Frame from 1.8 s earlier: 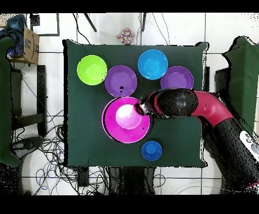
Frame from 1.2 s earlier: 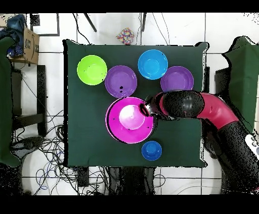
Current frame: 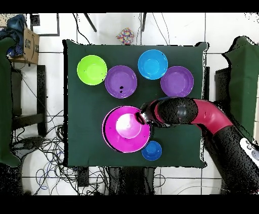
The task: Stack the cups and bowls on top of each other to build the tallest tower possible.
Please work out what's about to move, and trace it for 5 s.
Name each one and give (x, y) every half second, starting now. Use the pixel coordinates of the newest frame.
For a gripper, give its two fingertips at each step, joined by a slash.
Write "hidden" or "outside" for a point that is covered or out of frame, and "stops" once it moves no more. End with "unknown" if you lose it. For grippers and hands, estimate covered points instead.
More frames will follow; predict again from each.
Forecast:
large pink bowl: (126, 129) (125, 130) (124, 130) (125, 129) (123, 129) (123, 129) (123, 129) (122, 125) (121, 121) (123, 121) (125, 121)
gripper: (137, 113)/(137, 113) (135, 113)/(135, 113) (135, 113)/(135, 113) (136, 112)/(136, 112) (134, 113)/(134, 113) (133, 113)/(133, 113) (134, 113)/(134, 113) (134, 109)/(134, 109) (134, 106)/(134, 106) (134, 106)/(134, 106) (136, 105)/(136, 105)

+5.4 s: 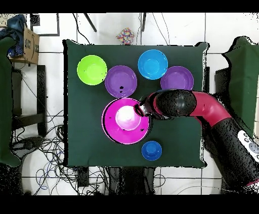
large pink bowl: (126, 121) (126, 121) (126, 124) (125, 128) (124, 129) (124, 127) (123, 127) stops
gripper: (137, 105)/(137, 105) (137, 105)/(137, 105) (137, 108)/(137, 108) (136, 111)/(136, 111) (135, 112)/(135, 112) (135, 111)/(135, 111) (134, 111)/(134, 111) (135, 112)/(135, 112) (136, 112)/(136, 112) (135, 112)/(135, 112) (134, 112)/(134, 112)

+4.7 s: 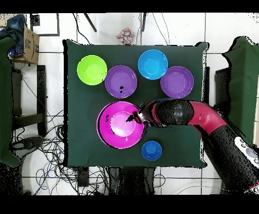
large pink bowl: (121, 125) (122, 126) (125, 126) (125, 126) (124, 126) (122, 126) (122, 123) (122, 120) stops
gripper: (135, 112)/(135, 112) (135, 111)/(135, 111) (137, 110)/(137, 110) (137, 110)/(137, 110) (135, 110)/(135, 110) (133, 110)/(133, 110) (133, 107)/(133, 107) (133, 102)/(133, 102) stops

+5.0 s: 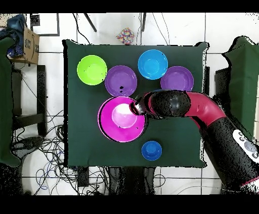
large pink bowl: (121, 120) (121, 120) (121, 120) (122, 119) (122, 119) (122, 119) (123, 120) (124, 120) (126, 120) (128, 120) (127, 124)
gripper: (133, 103)/(133, 103) (133, 103)/(133, 103) (133, 103)/(133, 103) (133, 103)/(133, 103) (133, 103)/(133, 103) (133, 103)/(133, 103) (134, 103)/(134, 103) (135, 104)/(135, 104) (138, 104)/(138, 104) (140, 104)/(140, 104) (139, 108)/(139, 108)

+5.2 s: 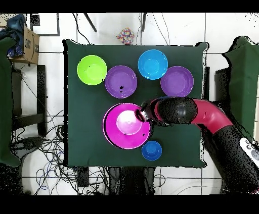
large pink bowl: (127, 126) (126, 128) (126, 128) (126, 128) (126, 128) (126, 128) (126, 129) (125, 131) (125, 132) (128, 130) (132, 127)
gripper: (138, 110)/(138, 110) (137, 111)/(137, 111) (137, 111)/(137, 111) (137, 111)/(137, 111) (137, 111)/(137, 111) (137, 111)/(137, 111) (137, 112)/(137, 112) (133, 116)/(139, 111) (132, 117)/(138, 112) (130, 112)/(137, 107) (128, 109)/(135, 104)

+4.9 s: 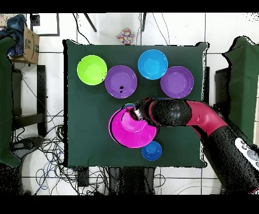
large pink bowl: (133, 127) (126, 125) (112, 120) (109, 120) (113, 122) (116, 120) (117, 114) (119, 113) (121, 114) (126, 116) (129, 117)
gripper: (128, 109)/(135, 104) (129, 107)/(129, 107) (126, 106)/(126, 106) (124, 106)/(124, 106) (125, 105)/(125, 105) (126, 101)/(126, 101) (129, 97)/(129, 97) (131, 96)/(131, 96) (132, 98)/(132, 98) (138, 100)/(138, 100) (142, 101)/(142, 101)

